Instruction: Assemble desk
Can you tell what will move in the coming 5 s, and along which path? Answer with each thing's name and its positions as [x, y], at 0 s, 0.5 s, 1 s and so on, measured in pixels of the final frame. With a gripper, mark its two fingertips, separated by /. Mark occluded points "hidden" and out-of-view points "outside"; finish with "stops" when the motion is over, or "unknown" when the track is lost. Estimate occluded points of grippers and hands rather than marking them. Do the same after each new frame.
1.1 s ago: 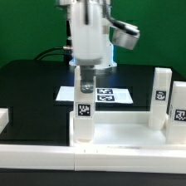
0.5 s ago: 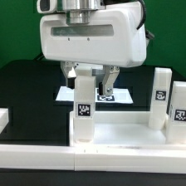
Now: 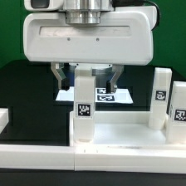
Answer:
gripper: [69, 89]/[105, 92] [80, 90]/[94, 92] [89, 91]/[89, 94] [91, 90]/[90, 96] [85, 90]/[104, 96] [73, 86]/[110, 90] [82, 87]/[96, 89] [88, 87]/[90, 90] [84, 86]/[93, 91] [76, 86]/[106, 91] [69, 89]/[109, 91]

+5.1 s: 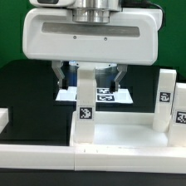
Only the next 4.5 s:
gripper: [69, 88]/[109, 91] [80, 89]/[97, 91] [83, 88]/[90, 92] [91, 89]/[89, 92] [84, 88]/[102, 96] [73, 87]/[106, 93] [70, 88]/[102, 91] [82, 88]/[95, 91] [89, 87]/[91, 91] [92, 88]/[90, 92]

